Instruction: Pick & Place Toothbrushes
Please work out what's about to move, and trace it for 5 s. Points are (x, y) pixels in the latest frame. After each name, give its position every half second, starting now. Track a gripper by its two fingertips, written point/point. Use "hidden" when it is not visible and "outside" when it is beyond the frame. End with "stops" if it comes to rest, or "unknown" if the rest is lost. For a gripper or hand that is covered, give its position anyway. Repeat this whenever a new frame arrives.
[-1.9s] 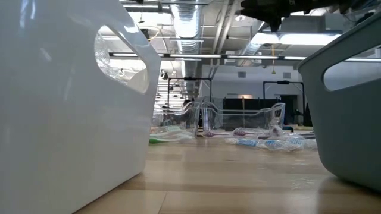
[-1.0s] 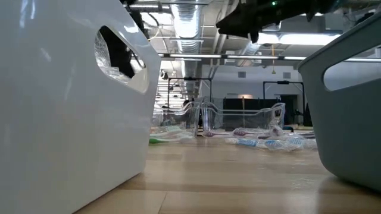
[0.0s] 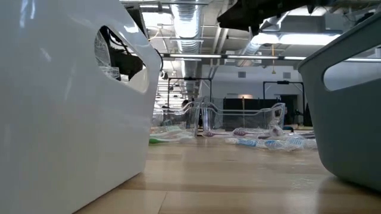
wrapped orange toothbrush: hidden hidden (121, 70) (145, 33) (165, 6) (169, 1) (169, 1) (171, 2) (174, 4) (177, 8) (178, 10)
left gripper: (119, 134)/(134, 134) (123, 134)/(130, 134) (125, 95)/(130, 94) (138, 36)/(143, 35) outside outside outside outside outside (170, 0)/(174, 0) (170, 0)/(174, 0)
right gripper: (219, 26)/(217, 19) (220, 26)/(217, 20) (220, 30)/(218, 24) (222, 32)/(220, 25) outside outside (201, 0)/(202, 0) (193, 0)/(194, 0) (182, 2)/(185, 0) (181, 10)/(182, 2) (180, 11)/(177, 2)

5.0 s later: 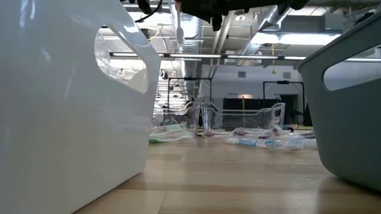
wrapped orange toothbrush: (178, 10) (178, 12) (206, 8) (232, 7) hidden hidden hidden (351, 52) (359, 41) (366, 27) (374, 23)
right gripper: (180, 11)/(177, 2) (176, 10)/(174, 4) (203, 5)/(201, 1) (229, 2)/(227, 0) outside outside outside outside outside outside outside

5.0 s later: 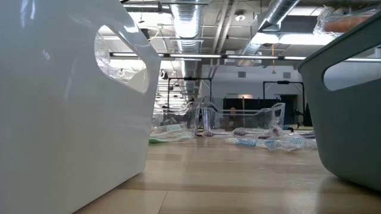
left gripper: outside outside outside outside outside outside outside outside outside (209, 36)/(208, 44) (212, 73)/(208, 80)

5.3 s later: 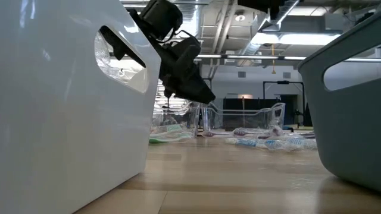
left gripper: (215, 97)/(208, 103) (224, 109)/(218, 113) (227, 122)/(222, 124) (222, 131)/(220, 134) (218, 136)/(216, 139) (216, 126)/(214, 129) (208, 108)/(205, 112) (169, 90)/(168, 95) (131, 126)/(143, 127) (132, 137)/(144, 139) (135, 140)/(143, 141)
right gripper: (238, 4)/(238, 0) (238, 9)/(238, 2) (238, 13)/(239, 4) (239, 15)/(239, 7) stops

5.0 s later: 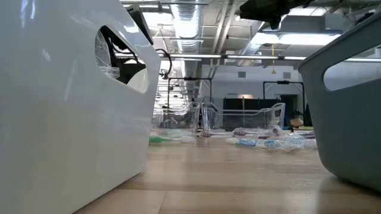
left gripper: (135, 140)/(143, 141) (138, 137)/(146, 138) (136, 137)/(144, 138) (133, 137)/(143, 138) (131, 137)/(141, 139) (131, 139)/(140, 141) (136, 128)/(142, 129) (156, 78)/(161, 77) (155, 66)/(161, 63) (146, 91)/(155, 89) (139, 108)/(150, 106)
right gripper: (239, 17)/(240, 8) (239, 17)/(240, 8) (240, 18)/(240, 10) (240, 20)/(240, 12) (240, 21)/(240, 13) (240, 21)/(240, 14) (240, 21)/(240, 14) (241, 22)/(240, 14) stops

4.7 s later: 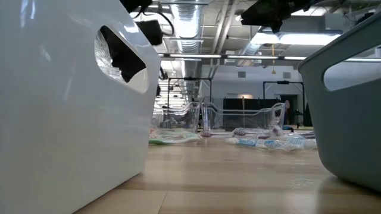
left gripper: (146, 102)/(156, 100) (134, 112)/(146, 111) (122, 122)/(137, 122) (88, 121)/(102, 121) (80, 123)/(95, 123) (81, 123)/(96, 123) (83, 122)/(97, 122) (84, 122)/(99, 122) (84, 122)/(99, 122) (84, 122)/(99, 122) (82, 127)/(97, 127)
right gripper: (242, 23)/(241, 15) (242, 24)/(242, 17) (242, 26)/(242, 18) (243, 27)/(243, 20) (244, 29)/(244, 22) (243, 30)/(243, 24) (243, 31)/(242, 26) (242, 36)/(241, 32) stops

